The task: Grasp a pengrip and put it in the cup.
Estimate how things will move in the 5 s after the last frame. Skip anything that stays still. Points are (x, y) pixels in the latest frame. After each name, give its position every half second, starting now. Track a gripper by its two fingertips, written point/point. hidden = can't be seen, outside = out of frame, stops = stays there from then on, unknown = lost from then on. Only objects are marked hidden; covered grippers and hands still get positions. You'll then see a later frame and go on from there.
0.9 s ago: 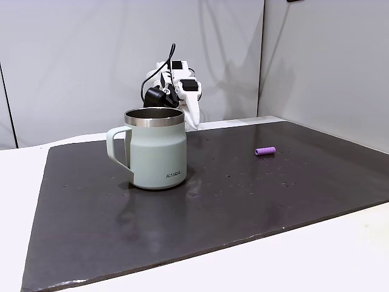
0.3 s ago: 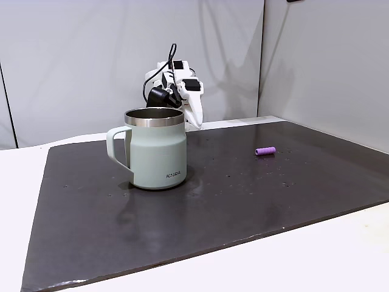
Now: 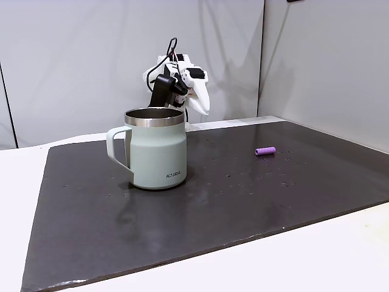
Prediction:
purple pen grip: (266, 151) (266, 151) (266, 151) (266, 151) (266, 151) (266, 151) (266, 151) (265, 151) (262, 150) (260, 148) (266, 128)
white robot gripper: (208, 112)/(206, 114) (223, 85)/(222, 88) (250, 86)/(248, 88) (264, 107)/(261, 108) (277, 127)/(266, 126) (276, 141)/(263, 137) (273, 149)/(260, 144) (271, 155)/(259, 148) (264, 152)/(257, 148) (261, 151)/(257, 148) (267, 130)/(261, 128)

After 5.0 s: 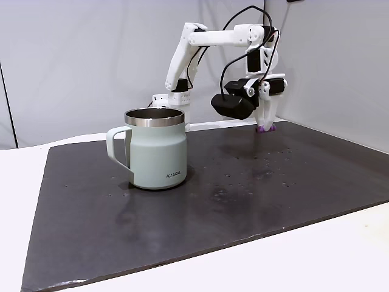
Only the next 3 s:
purple pen grip: (266, 128) (241, 95) (177, 77) (156, 66) (150, 72) (151, 103) hidden
white robot gripper: (267, 130)/(261, 128) (241, 95)/(238, 94) (174, 77)/(174, 78) (152, 64)/(153, 67) (145, 60)/(147, 66) (145, 48)/(148, 66) (145, 45)/(148, 66)

